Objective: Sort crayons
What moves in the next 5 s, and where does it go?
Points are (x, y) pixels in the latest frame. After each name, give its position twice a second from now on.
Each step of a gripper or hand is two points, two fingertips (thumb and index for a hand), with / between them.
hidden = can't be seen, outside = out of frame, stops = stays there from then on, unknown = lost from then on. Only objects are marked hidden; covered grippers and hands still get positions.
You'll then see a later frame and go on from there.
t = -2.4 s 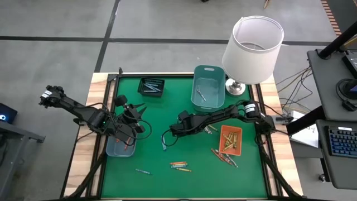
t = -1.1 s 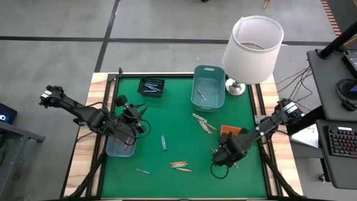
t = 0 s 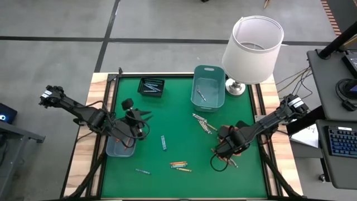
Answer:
robot's left gripper: (152, 112)/(153, 115) (160, 132)/(160, 134) (156, 146)/(156, 148) (146, 164)/(146, 167) (143, 167)/(143, 175) (144, 168)/(143, 174) (144, 168)/(144, 173) (146, 172)/(146, 173) (151, 156)/(151, 156) (156, 119)/(156, 119) (151, 87)/(151, 87)
robot's right gripper: (231, 140)/(232, 137) (222, 136)/(223, 134) (213, 136)/(213, 135) (209, 138)/(209, 136) stops

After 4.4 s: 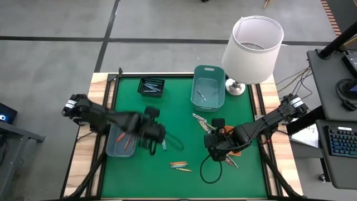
robot's left gripper: (155, 127)/(155, 127) (153, 93)/(153, 93) (149, 83)/(149, 83) (148, 85)/(148, 86) (149, 84)/(149, 85) (157, 91)/(157, 92) (167, 115)/(167, 117) (168, 128)/(168, 130) (167, 130)/(167, 132) (165, 127)/(165, 129) (164, 125)/(164, 127)
robot's right gripper: (209, 138)/(209, 137) (209, 138)/(209, 137) (207, 138)/(207, 136) (205, 137)/(205, 135) (204, 137)/(204, 136) (202, 138)/(202, 137) (200, 139)/(201, 137) (193, 141)/(193, 139) (186, 134)/(187, 133) (193, 133)/(194, 132) (204, 128)/(205, 127)

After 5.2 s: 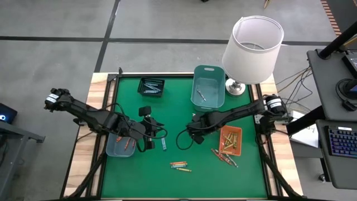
robot's right gripper: (204, 128)/(205, 127) (204, 127)/(205, 126) (203, 125)/(204, 124) (203, 125)/(204, 124) (200, 125)/(201, 124) (197, 125)/(198, 125) (202, 124)/(203, 123) (201, 124)/(202, 123) (197, 126)/(199, 123) (200, 127)/(202, 123) (202, 137)/(204, 134)

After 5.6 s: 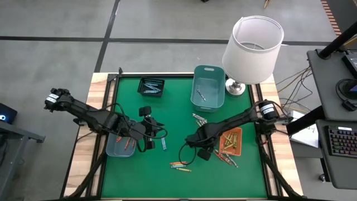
red-orange crayon: (217, 155) (217, 155) (217, 155) (217, 156) (217, 156) (216, 155) (210, 152) (195, 148) (181, 144) (172, 142) (153, 137)
robot's left gripper: (164, 125)/(165, 127) (164, 126)/(165, 128) (164, 126)/(164, 128) (164, 126)/(164, 128) (164, 126)/(164, 128) (164, 126)/(164, 128) (164, 126)/(164, 128) (164, 133)/(164, 135) (164, 136)/(164, 138) (162, 134)/(162, 136) (147, 127)/(147, 129)
robot's right gripper: (211, 147)/(212, 144) (201, 150)/(202, 147) (210, 151)/(211, 147) (215, 150)/(215, 145) (212, 152)/(213, 146) (211, 151)/(211, 150) (202, 148)/(202, 148) (189, 142)/(190, 142) (182, 140)/(182, 140) (174, 137)/(174, 137) (156, 133)/(156, 133)

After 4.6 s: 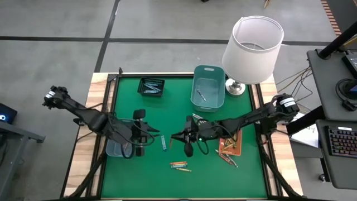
red-orange crayon: (171, 141) (148, 137) (131, 135) (129, 137) (131, 141) hidden hidden (131, 141) stops
robot's left gripper: (160, 132)/(160, 134) (145, 127)/(145, 129) (137, 124)/(137, 126) (137, 127)/(137, 129) (138, 128)/(138, 130) (149, 137)/(149, 140) (157, 149)/(156, 151) (159, 146)/(158, 147) (161, 143)/(159, 144) (163, 139)/(159, 142) (162, 139)/(159, 141)
robot's right gripper: (171, 136)/(171, 136) (151, 131)/(151, 131) (131, 128)/(131, 128) (128, 129)/(128, 129) (140, 136)/(140, 136) (170, 146)/(170, 146) (191, 151)/(191, 151) (201, 144)/(201, 144) stops

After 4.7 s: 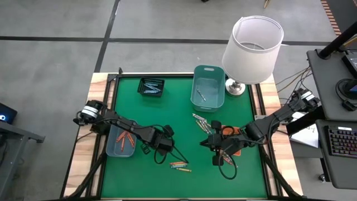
human hand: outside outside outside outside outside outside (123, 200)/(125, 195) (128, 198)/(132, 187) outside outside outside
robot's left gripper: (162, 138)/(158, 141) (163, 139)/(160, 142) (164, 142)/(161, 144) (162, 143)/(161, 143) (159, 136)/(159, 136) (155, 101)/(155, 101) (145, 87)/(145, 87) (148, 80)/(148, 81) (157, 80)/(157, 81) (173, 86)/(173, 87) (171, 104)/(171, 106)
robot's right gripper: (200, 144)/(200, 144) (200, 144)/(200, 144) (200, 144)/(200, 144) (200, 144)/(200, 144) (200, 144)/(200, 144) (200, 144)/(200, 144) (200, 143)/(200, 143) (200, 143)/(200, 143) (200, 141)/(200, 141) (196, 132)/(196, 132) (195, 129)/(195, 129)

